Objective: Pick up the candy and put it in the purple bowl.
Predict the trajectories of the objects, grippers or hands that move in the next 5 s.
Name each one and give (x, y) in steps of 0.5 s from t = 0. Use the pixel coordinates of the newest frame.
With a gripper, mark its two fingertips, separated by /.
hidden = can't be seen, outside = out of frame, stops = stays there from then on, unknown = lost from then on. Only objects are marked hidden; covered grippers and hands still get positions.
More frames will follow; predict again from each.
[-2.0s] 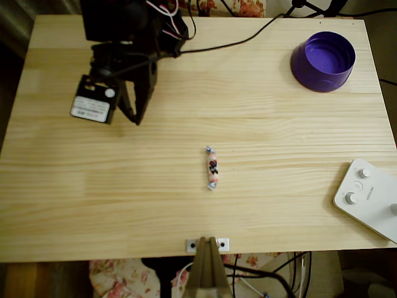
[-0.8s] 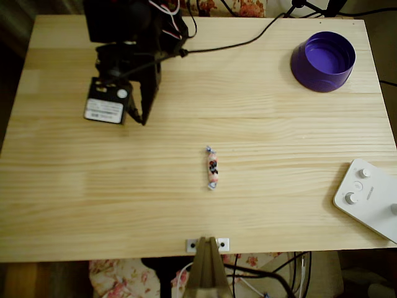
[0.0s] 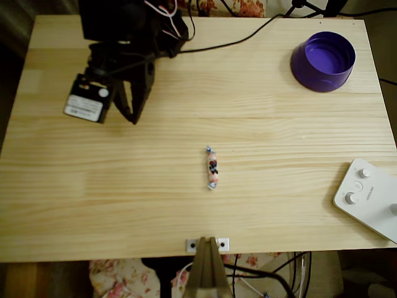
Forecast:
wrapped candy: (212, 168) (212, 168) (212, 168) (212, 168) (212, 168) (212, 168) hidden hidden hidden hidden (260, 60)
gripper: (134, 124)/(133, 123) (139, 123)/(138, 123) (148, 125)/(147, 125) (187, 135)/(187, 135) (213, 162)/(208, 162) (224, 161)/(203, 163) (226, 167)/(206, 168) (216, 172)/(208, 172) (207, 169)/(199, 168) (199, 150)/(189, 150) (258, 65)/(249, 71)

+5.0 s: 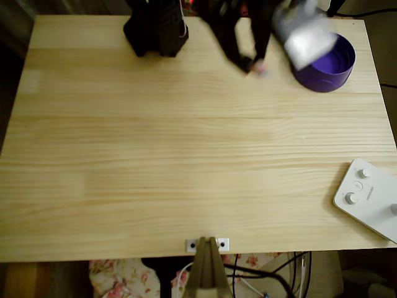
wrapped candy: (255, 65) (311, 12) (328, 30) (322, 57) (330, 66) stops
gripper: (253, 72)/(244, 78) outside (337, 32)/(333, 39) (340, 39)/(333, 51) (342, 44)/(341, 46) (256, 95)/(255, 95) (142, 114)/(141, 114) stops

